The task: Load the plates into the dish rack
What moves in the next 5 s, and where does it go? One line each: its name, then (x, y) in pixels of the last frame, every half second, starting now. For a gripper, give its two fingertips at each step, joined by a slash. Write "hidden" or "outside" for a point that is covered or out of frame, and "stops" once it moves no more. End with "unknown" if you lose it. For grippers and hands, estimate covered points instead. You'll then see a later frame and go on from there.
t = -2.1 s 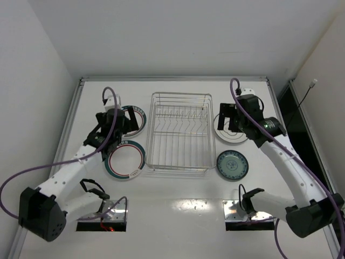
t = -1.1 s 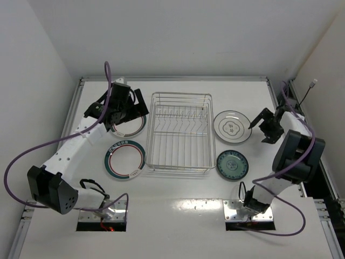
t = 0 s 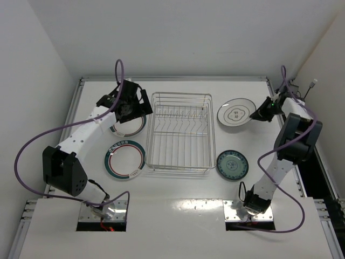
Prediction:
white plate with thin dark rim: (237, 112) (229, 107) (221, 102) (211, 110) (207, 111) (204, 114) stops
small blue-green patterned plate: (232, 165) (232, 165) (232, 165) (232, 165) (232, 165) (232, 165) (232, 165) (232, 165) (231, 163) (227, 159) (221, 153)
robot's left gripper: (133, 118)/(151, 112) (122, 119)/(140, 112) (120, 120)/(138, 113) (119, 121)/(138, 113) (119, 120)/(137, 113) (119, 119)/(138, 112) (119, 118)/(138, 111) (131, 119)/(148, 113) (134, 118)/(152, 113) stops
robot's right gripper: (251, 117)/(251, 117) (254, 89)/(254, 89) (236, 102)/(236, 102) (224, 104)/(224, 104) (215, 106)/(215, 106) (207, 105)/(215, 105) (252, 129)/(266, 136) (238, 162)/(249, 171) (236, 165)/(243, 171) (232, 167)/(236, 172) (232, 163)/(232, 163)

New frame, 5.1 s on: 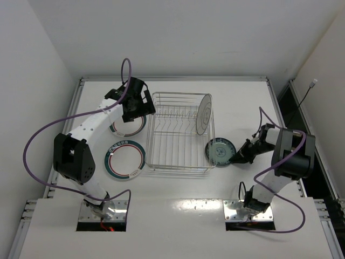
small blue-green patterned plate: (220, 152) (246, 116) (226, 80) (215, 85) (205, 96) (201, 106) (198, 114) (197, 119) stops
robot's left gripper: (135, 119)/(153, 113) (134, 117)/(151, 111) (133, 117)/(150, 111) (132, 117)/(149, 111) (130, 119)/(148, 112) (129, 124)/(146, 116) (134, 123)/(151, 114) (117, 143)/(135, 135) (97, 149)/(113, 137) (105, 159)/(119, 146) (100, 164)/(113, 151)
robot's right gripper: (231, 161)/(231, 161) (255, 123)/(255, 123) (240, 83)/(240, 83) (210, 99)/(210, 99) (213, 99)/(213, 99) (209, 106)/(209, 106) (197, 120)/(199, 120) (183, 120)/(199, 120) (184, 142)/(201, 140) (200, 161)/(214, 158) (218, 164)/(230, 162)

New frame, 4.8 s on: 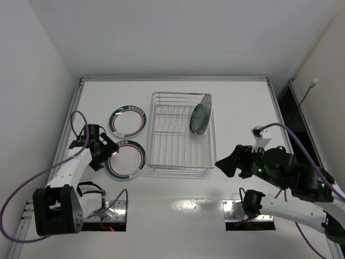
plate with green and red rim: (125, 160) (126, 158) (132, 147) (126, 139) (128, 124) (137, 111) (148, 113) (157, 111) (193, 87) (193, 111) (192, 113)
plate with green and red rim: (128, 121) (128, 120) (127, 112) stops
robot's left gripper: (105, 165)/(117, 152) (104, 171)/(116, 159) (118, 158)/(119, 156) (111, 141)/(111, 141) (112, 130)/(112, 130) (115, 113)/(115, 113) (130, 118)/(130, 118) (138, 120)/(138, 119) (117, 122)/(132, 113) (104, 129)/(122, 120) (102, 133)/(120, 124)
robot's right gripper: (217, 163)/(229, 162) (213, 163)/(226, 162) (214, 163)/(227, 161) (214, 163)/(227, 161) (203, 158)/(216, 156) (170, 142)/(184, 143) (164, 124)/(173, 131) (162, 120)/(162, 121) (199, 92)/(200, 93) (199, 118)/(201, 118) (198, 117)/(199, 117)

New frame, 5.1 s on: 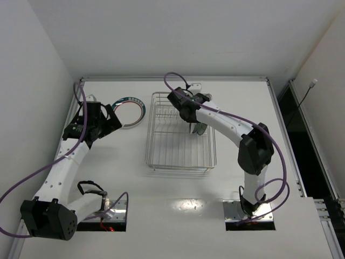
plate with green and red rim: (127, 112) (127, 112) (127, 112) (128, 111) (131, 109) (130, 96) (143, 88) (166, 100) (185, 95) (190, 98) (187, 109)
robot's left gripper: (101, 133)/(119, 124) (104, 142)/(120, 131) (116, 148)/(125, 134) (120, 130)/(124, 117) (122, 121)/(122, 121) (109, 103)/(109, 103) (135, 108)/(135, 108) (149, 113)/(149, 113) (139, 112)/(150, 103) (111, 121)/(128, 110) (109, 123)/(126, 112)
robot's right gripper: (197, 118)/(198, 118) (195, 113)/(209, 114) (212, 91)/(229, 96) (232, 109)/(248, 114) (240, 116)/(255, 121) (217, 126)/(232, 128) (179, 118)/(192, 118) (167, 111)/(176, 114) (187, 106)/(189, 106) (191, 103)/(193, 103) (193, 116)/(194, 116)

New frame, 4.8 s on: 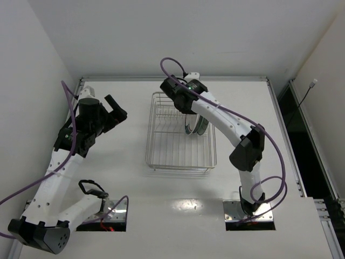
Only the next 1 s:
plate with green and red rim: (187, 105) (186, 115) (188, 114)
robot's left gripper: (109, 122)/(126, 112) (110, 124)/(127, 114) (116, 126)/(133, 117)
robot's right gripper: (193, 109)/(195, 110) (189, 122)/(191, 122) (184, 107)/(200, 109)

